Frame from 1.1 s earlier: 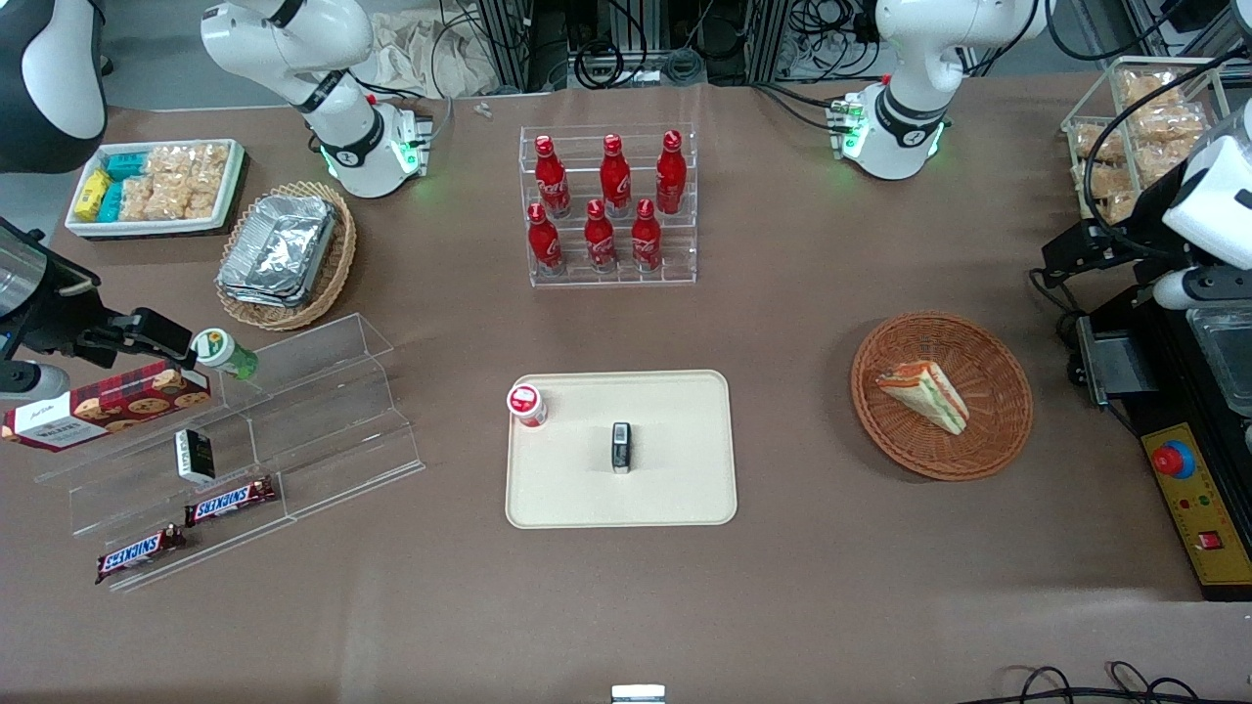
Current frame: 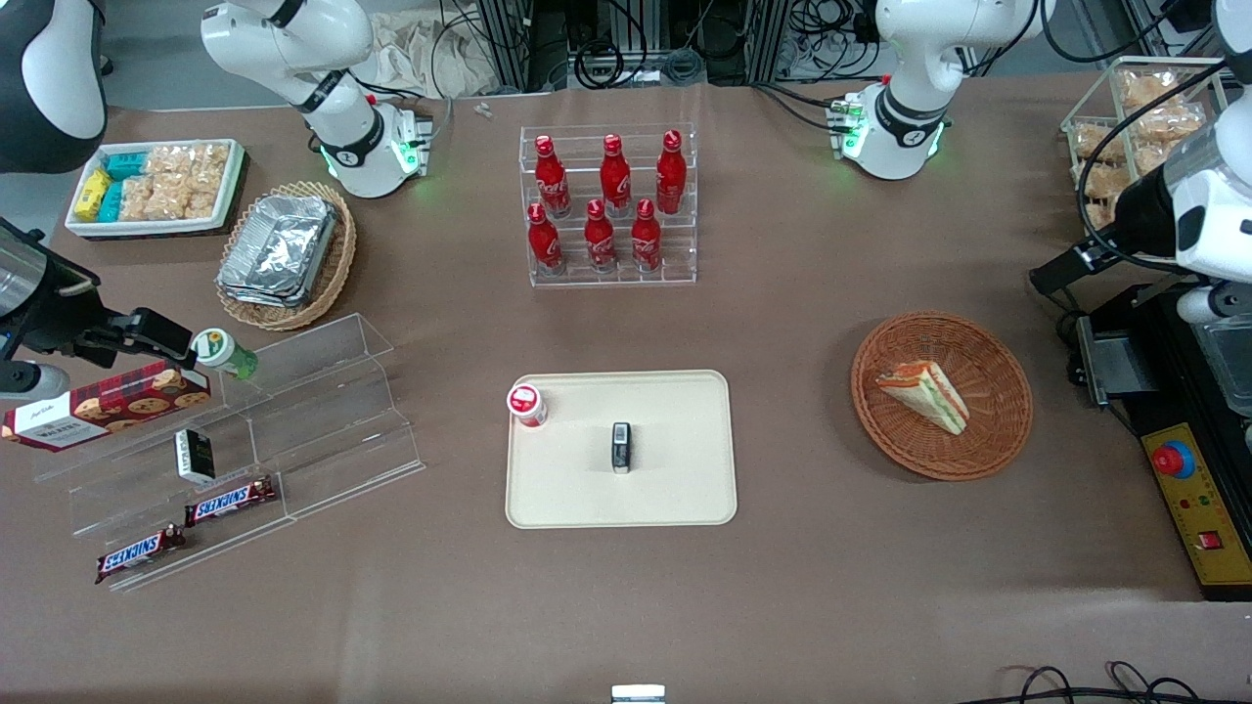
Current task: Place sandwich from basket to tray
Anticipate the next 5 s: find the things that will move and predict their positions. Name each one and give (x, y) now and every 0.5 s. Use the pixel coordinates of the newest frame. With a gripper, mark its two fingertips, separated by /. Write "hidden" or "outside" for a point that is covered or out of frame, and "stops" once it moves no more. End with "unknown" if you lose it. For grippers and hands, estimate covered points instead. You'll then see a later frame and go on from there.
wrapped triangular sandwich: (925, 395) (925, 395) (925, 395) (925, 395) (925, 395) (925, 395) (931, 393) (941, 390) (916, 389) (842, 396) (791, 412)
gripper: (1040, 289)/(1104, 253) (1027, 317)/(1068, 263) (999, 325)/(1033, 274) (968, 362)/(994, 313) (938, 396)/(959, 348) (910, 408)/(930, 363) (907, 403)/(921, 371) (926, 391)/(933, 377) (946, 374)/(954, 365) (845, 373)/(857, 367) (753, 391)/(766, 388)

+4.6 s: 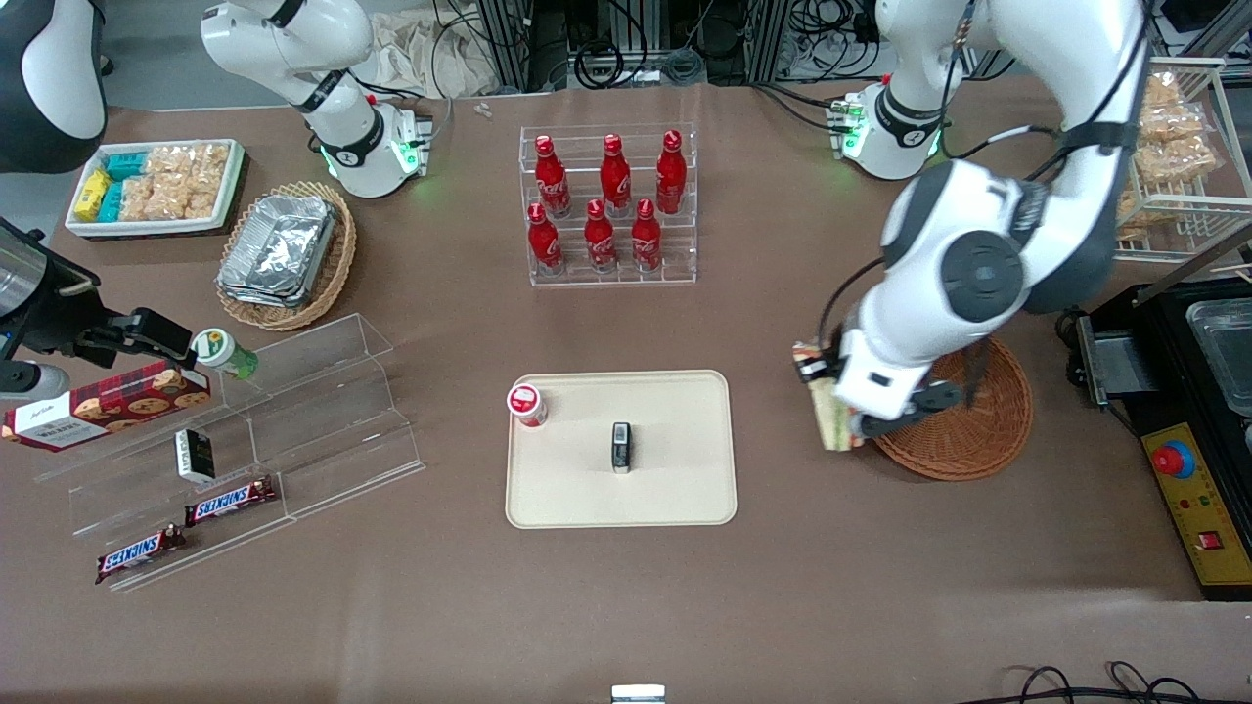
wrapped triangular sandwich: (827, 397) (782, 416) (737, 434) (708, 448) stops
gripper: (818, 376)/(831, 371) (738, 390)/(751, 389) (698, 411)/(710, 411) (699, 425)/(710, 424) (694, 435)/(735, 431) (680, 440)/(732, 430) (694, 430)/(753, 415) (798, 392)/(866, 378) (913, 337)/(988, 329) (1057, 285)/(1137, 285) (1074, 270)/(1159, 272)

